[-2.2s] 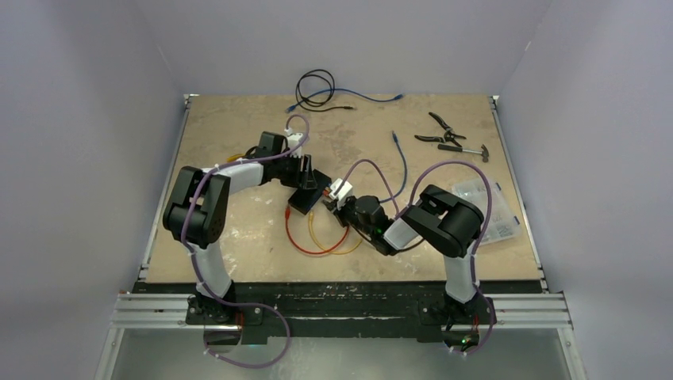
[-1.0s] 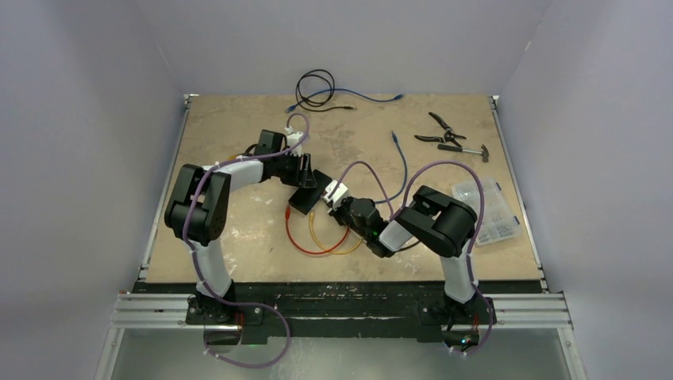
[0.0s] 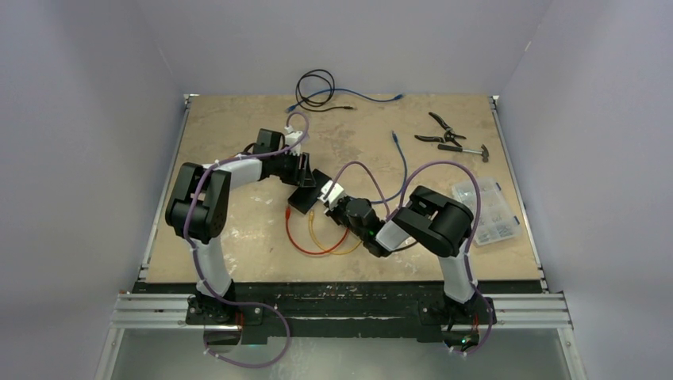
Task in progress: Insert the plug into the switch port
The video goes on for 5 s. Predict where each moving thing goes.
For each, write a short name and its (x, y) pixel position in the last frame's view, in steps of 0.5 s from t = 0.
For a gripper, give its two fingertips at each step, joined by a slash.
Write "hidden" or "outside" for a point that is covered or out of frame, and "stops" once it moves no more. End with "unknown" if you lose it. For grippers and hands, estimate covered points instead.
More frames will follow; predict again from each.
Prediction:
robot's left gripper: (307, 183)/(316, 185) (308, 182)/(316, 184) (307, 182)/(315, 184) (309, 182)/(317, 185) (310, 183)/(318, 186) (309, 182)/(317, 186) (307, 181)/(316, 185) (303, 181)/(314, 185) (268, 148)/(293, 144) (270, 127)/(287, 115) (285, 109)/(296, 102)
robot's right gripper: (325, 200)/(326, 199) (323, 199)/(323, 198) (322, 196)/(322, 195) (323, 195)/(323, 195) (323, 195)/(323, 195) (322, 194)/(322, 194) (322, 195)/(323, 193) (325, 189)/(336, 178) (358, 168)/(384, 156) (370, 175)/(398, 165) (373, 180)/(400, 171)

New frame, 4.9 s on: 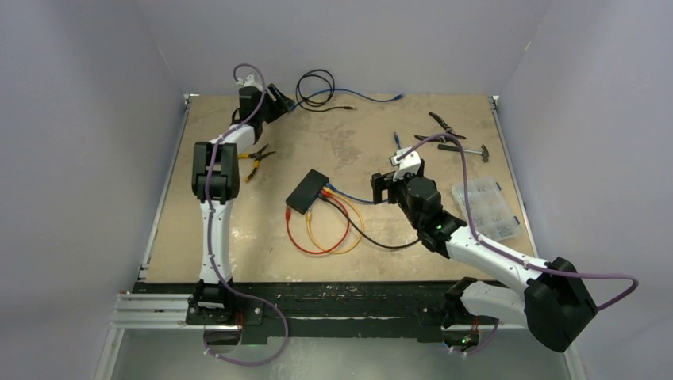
coiled black cable: (318, 92) (318, 92) (318, 98) (315, 93) (310, 109) (319, 137) (329, 157) (347, 187) (354, 214) (350, 223) (347, 225)
robot's left gripper: (282, 110)/(293, 102) (298, 106)/(307, 101) (302, 108)/(303, 108) (294, 100)/(295, 100) (286, 112)/(287, 112) (294, 135)/(295, 135) (304, 149)/(305, 149) (325, 180)/(327, 180) (334, 201)/(335, 202) (331, 207)/(332, 208) (330, 211)/(331, 212)
robot's right gripper: (373, 179)/(400, 170) (374, 187)/(401, 177) (377, 187)/(405, 178) (374, 181)/(405, 172) (372, 173)/(402, 163) (364, 177)/(392, 163) (362, 169)/(390, 156) (368, 155)/(395, 147) (360, 174)/(375, 168) (352, 194)/(359, 190) (346, 204)/(352, 200)

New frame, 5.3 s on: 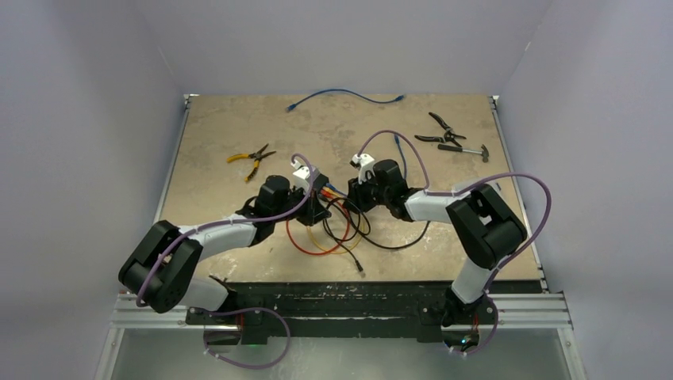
coiled black cable: (346, 227) (349, 221) (353, 218) (358, 219) (363, 224) (368, 230) stops
robot's left gripper: (330, 213)/(331, 213) (326, 214)/(329, 216) (315, 163)/(329, 172) (322, 157)/(336, 167) (330, 158)/(340, 171) (330, 172)/(332, 192) (338, 177)/(339, 189) stops
robot's right gripper: (343, 205)/(349, 201) (345, 195)/(346, 194) (345, 162)/(345, 161) (341, 167)/(342, 166) (338, 182)/(338, 180) (339, 184)/(339, 182) stops

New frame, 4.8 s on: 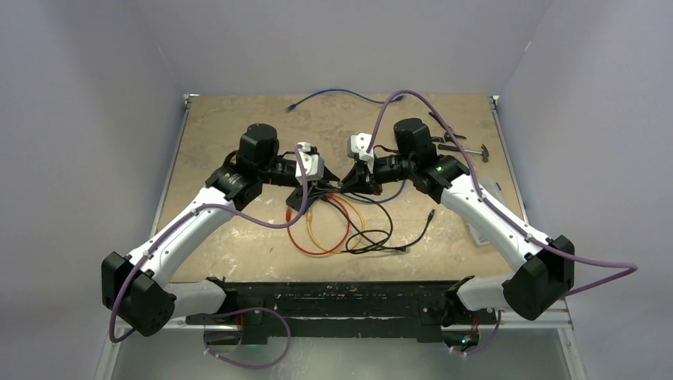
coiled black cable: (370, 230) (370, 230) (370, 228) (372, 224) (373, 225) (373, 227) (372, 227) (371, 228) (364, 232) (355, 242) (349, 248)
robot's left gripper: (341, 181)/(340, 190) (341, 184)/(341, 187) (334, 181)/(334, 184) (331, 177)/(331, 179) (330, 176)/(331, 179) (330, 176)/(330, 179) (331, 176)/(331, 179) (331, 174)/(331, 179) (300, 147)/(320, 162) (286, 176)/(306, 178) (293, 186)/(307, 186)
robot's right gripper: (340, 188)/(340, 186) (340, 188)/(340, 186) (341, 201)/(341, 185) (349, 194)/(351, 180) (345, 188)/(347, 173) (342, 186)/(342, 174) (339, 184)/(339, 180) (337, 181)/(337, 181) (337, 187)/(337, 186) (327, 205)/(328, 204) (324, 212)/(325, 212)

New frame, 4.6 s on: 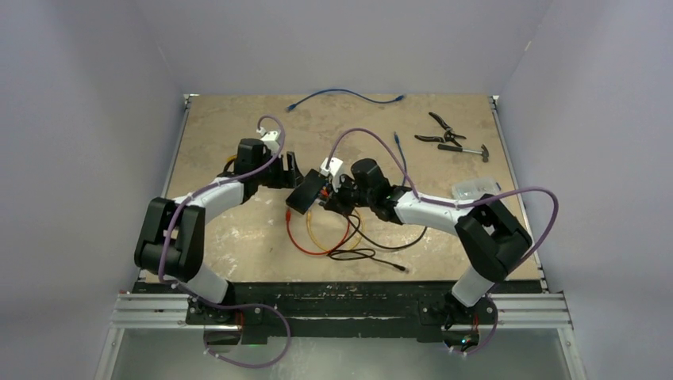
robot's left gripper: (285, 178)/(304, 179) (294, 186)/(308, 186) (296, 189)/(307, 189) (297, 190)/(307, 190) (297, 190)/(307, 190) (297, 190)/(307, 190) (297, 191)/(307, 190) (297, 191)/(307, 191) (297, 190)/(307, 190) (301, 189)/(309, 190) (304, 190)/(312, 191)

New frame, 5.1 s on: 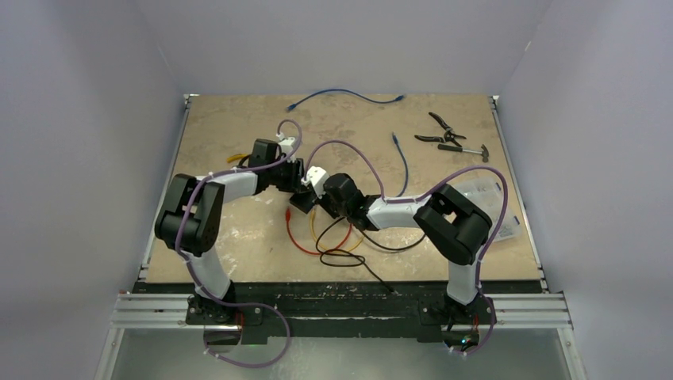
blue ethernet cable: (345, 98) (345, 98) (345, 98) (345, 98) (345, 98) (345, 98) (345, 98) (345, 100) (344, 108) (349, 123) (362, 150)
robot's left gripper: (305, 190)/(313, 191) (306, 191)/(315, 192) (304, 186)/(315, 188) (278, 174)/(296, 176) (256, 130)/(283, 128) (277, 118)/(293, 117) (282, 110)/(296, 109) (294, 111)/(296, 111) (293, 135)/(295, 135) (297, 136)/(299, 136) (317, 168)/(318, 169)
robot's right gripper: (324, 201)/(324, 201) (324, 201)/(324, 200) (323, 202)/(325, 199) (322, 192)/(337, 179) (351, 180)/(375, 167) (368, 188)/(395, 178) (378, 190)/(406, 184) (378, 193)/(406, 187) (372, 187)/(400, 179) (361, 157)/(392, 141) (338, 168)/(357, 139)

